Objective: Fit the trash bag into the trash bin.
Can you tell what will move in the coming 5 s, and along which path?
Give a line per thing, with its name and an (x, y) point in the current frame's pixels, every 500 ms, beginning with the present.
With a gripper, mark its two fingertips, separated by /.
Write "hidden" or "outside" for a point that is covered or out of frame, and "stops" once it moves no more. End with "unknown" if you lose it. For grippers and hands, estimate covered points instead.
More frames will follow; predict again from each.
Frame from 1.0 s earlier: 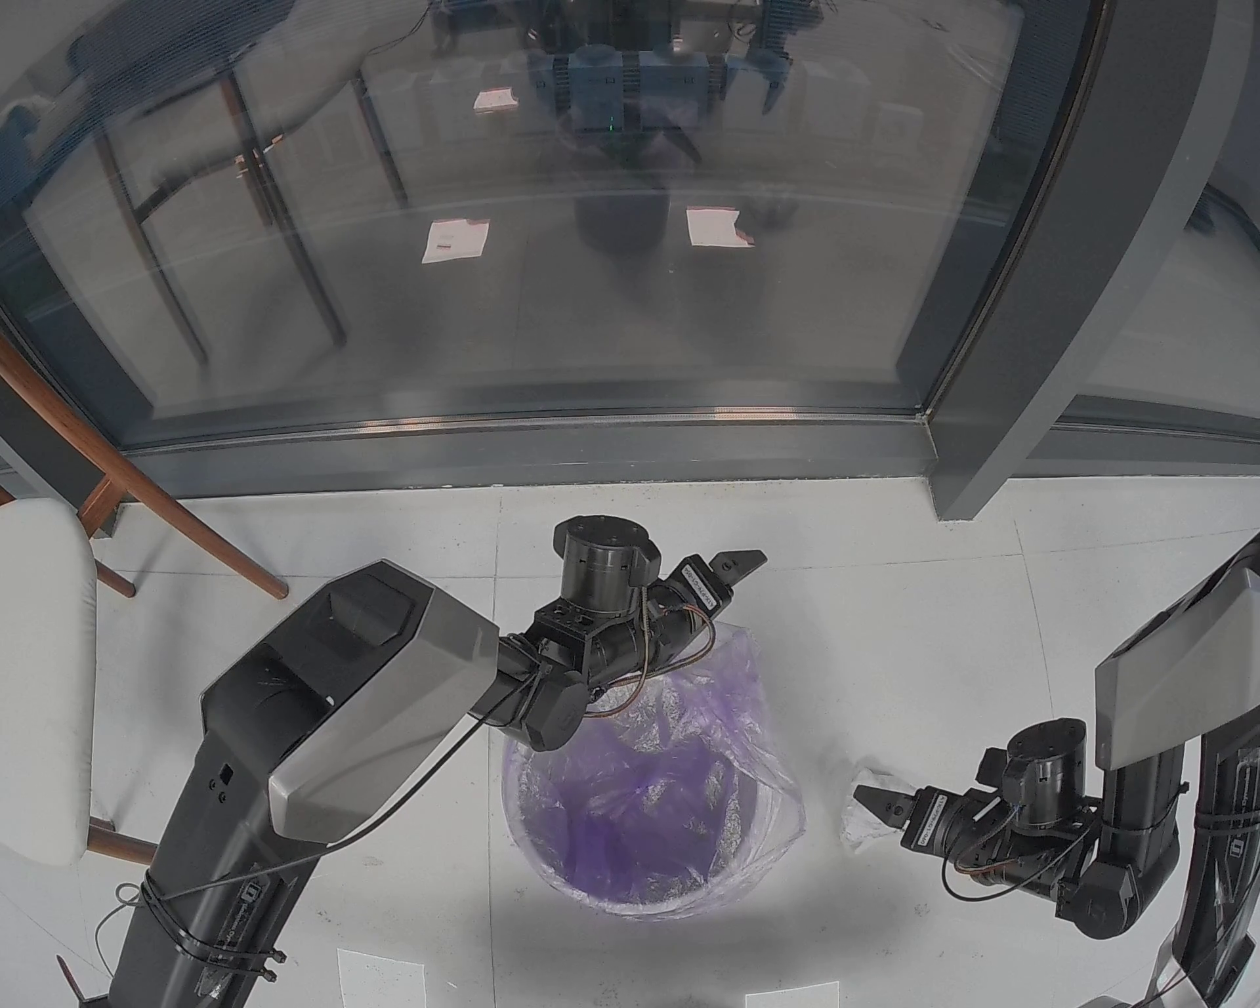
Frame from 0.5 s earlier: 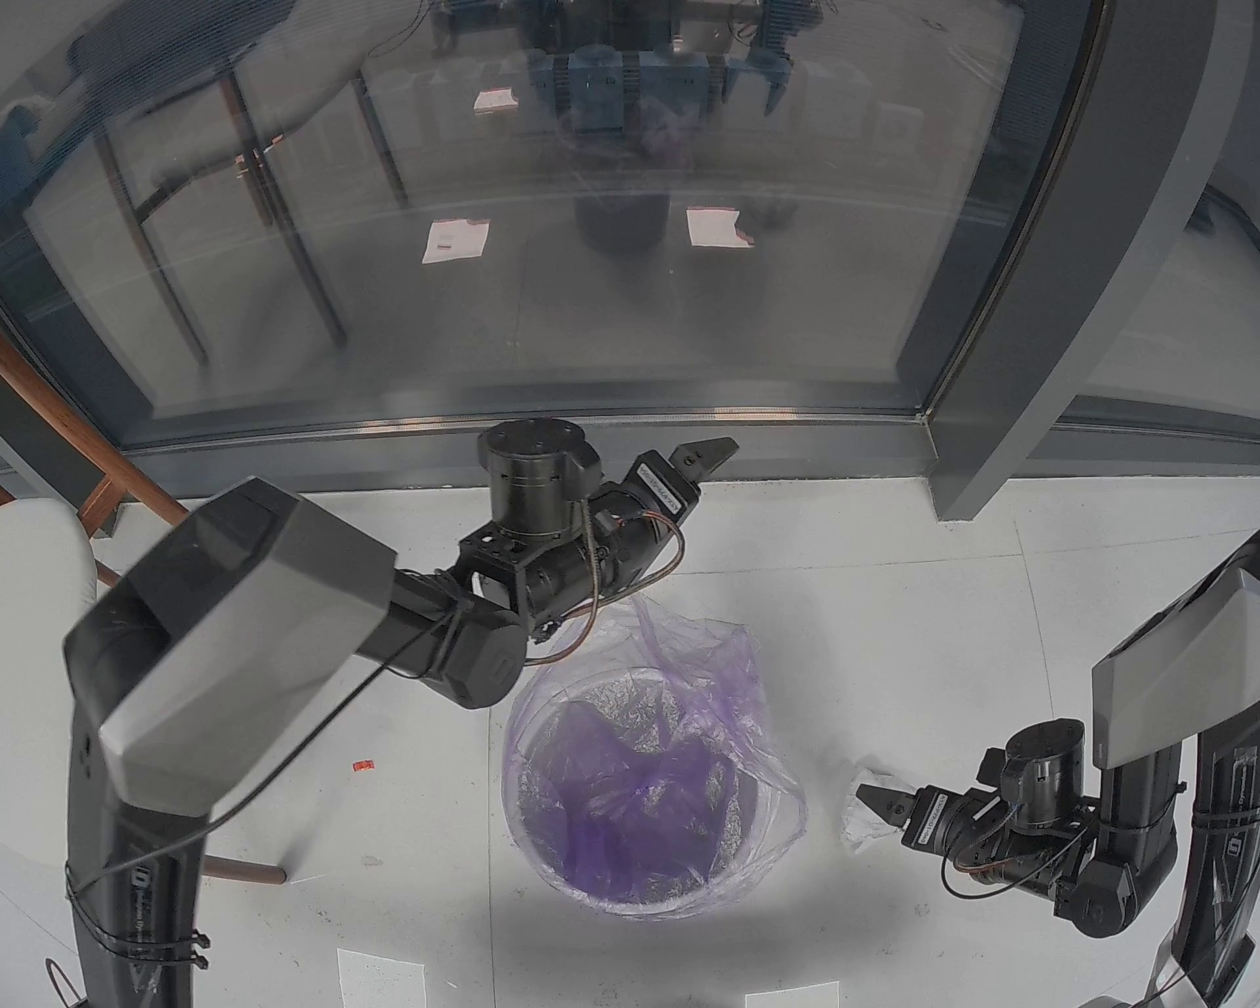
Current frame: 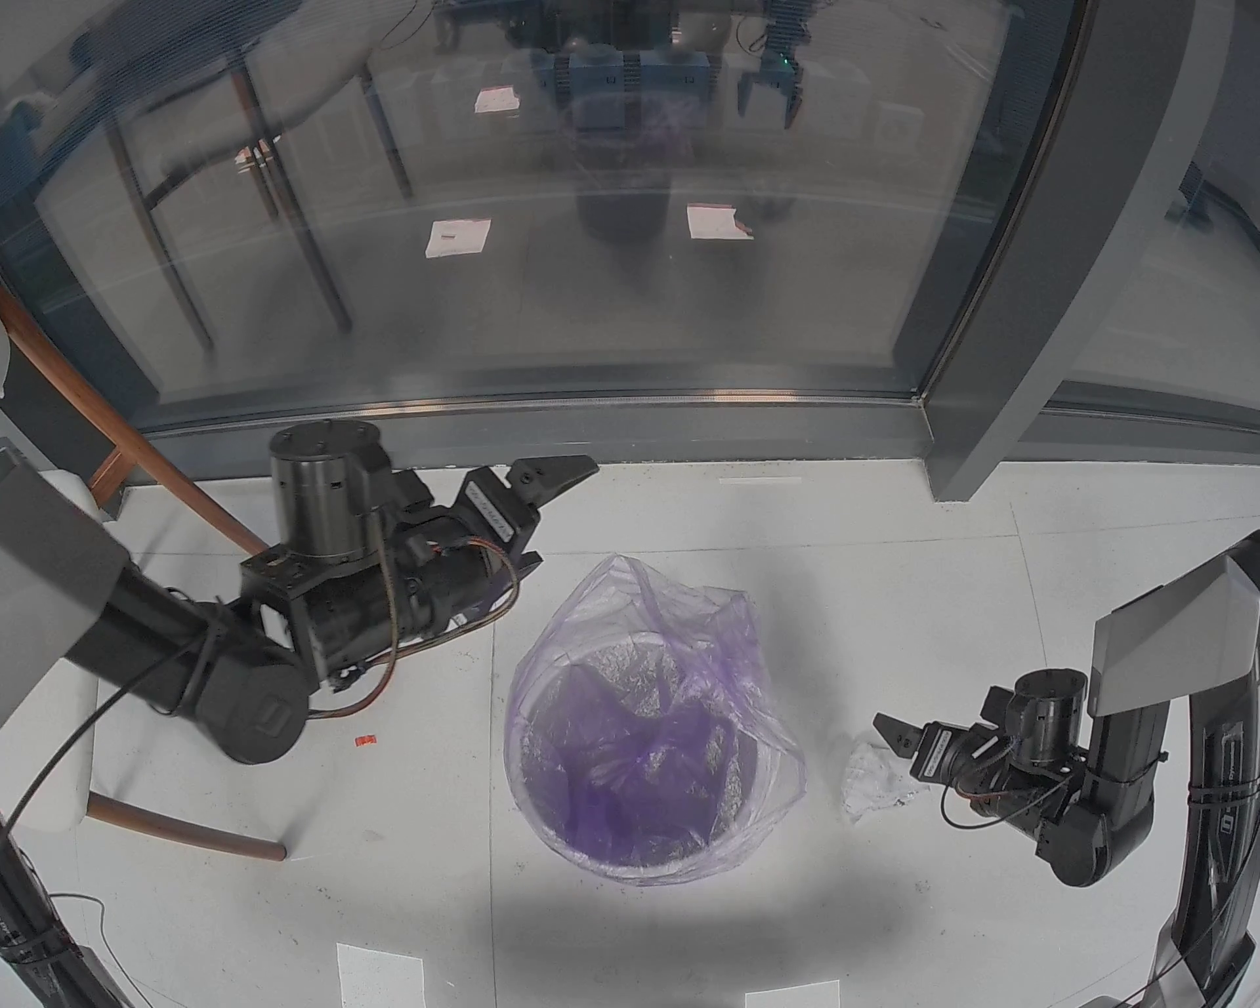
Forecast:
purple trash bag: (648, 725) (648, 646) (648, 624) stops
crumpled white paper: (882, 776) (877, 713) (876, 696) (876, 691) (872, 612) (867, 534) (801, 536) (658, 599) (628, 599) (623, 623) (623, 653)
robot's left gripper: (538, 559)/(589, 471) (468, 564)/(520, 475) (441, 560)/(496, 474) (437, 588)/(493, 506) (436, 592)/(493, 511) (426, 582)/(484, 503) (265, 510)/(308, 425) (95, 501)/(131, 431) (24, 537)/(53, 482) (6, 557)/(30, 506) (3, 552)/(21, 510)
robot's right gripper: (880, 723)/(948, 739) (851, 672)/(917, 683) (855, 674)/(920, 672) (835, 688)/(899, 679) (848, 691)/(857, 690) (891, 520)/(899, 521) (786, 505)/(796, 507) (645, 568)/(658, 567) (610, 582)/(620, 579) (602, 600)/(625, 593) (580, 476)/(682, 457)

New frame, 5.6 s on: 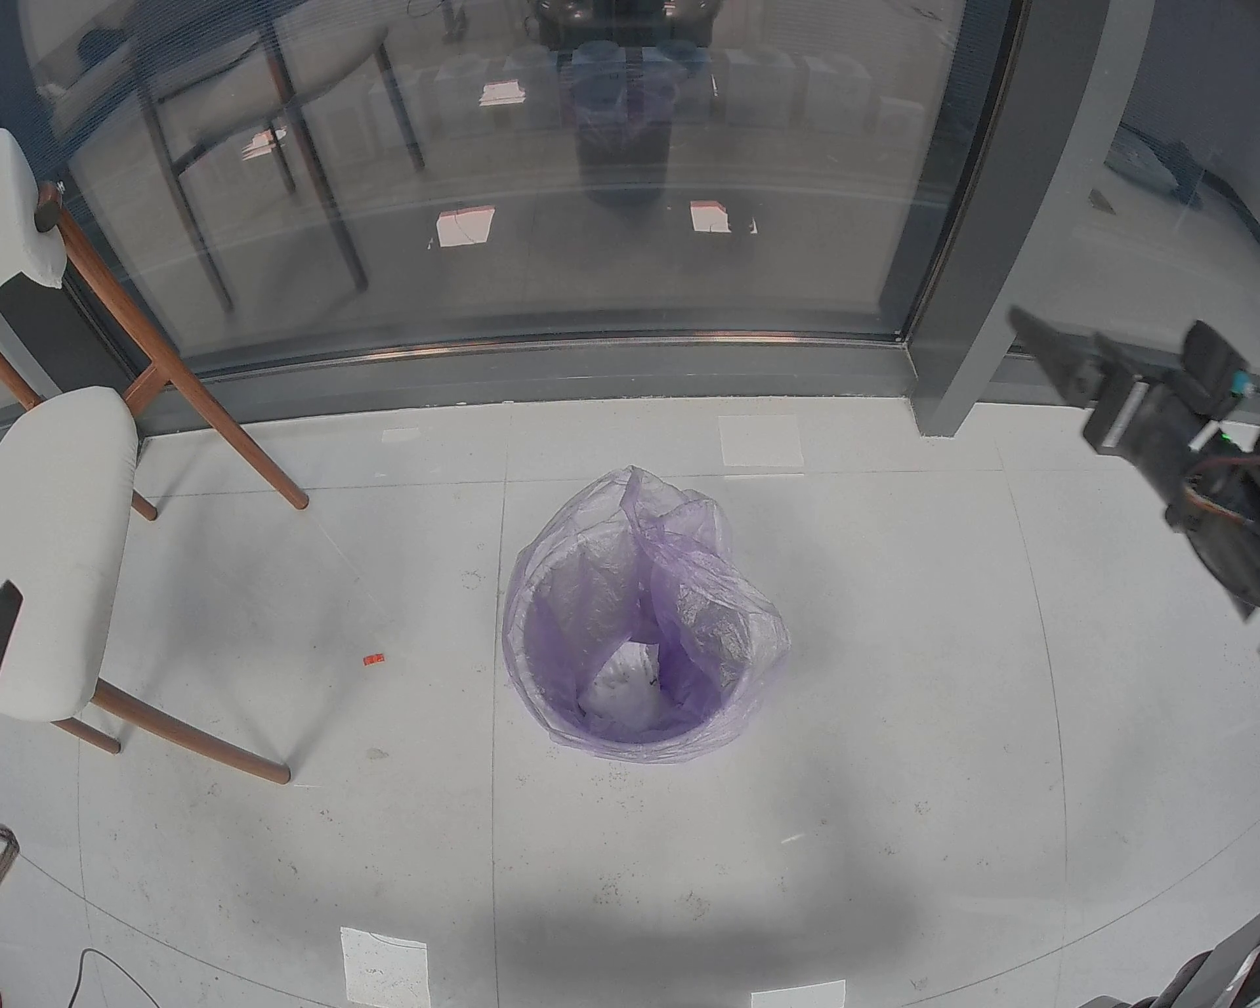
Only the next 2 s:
robot's left gripper: (10, 598)/(17, 594) (48, 742)/(84, 844) (48, 841)/(129, 860) (66, 849)/(161, 894) (60, 848)/(147, 890)
robot's right gripper: (1024, 316)/(1102, 344) outside (1218, 795)/outside (1189, 839)/(1255, 794) (1184, 844)/(1251, 796)

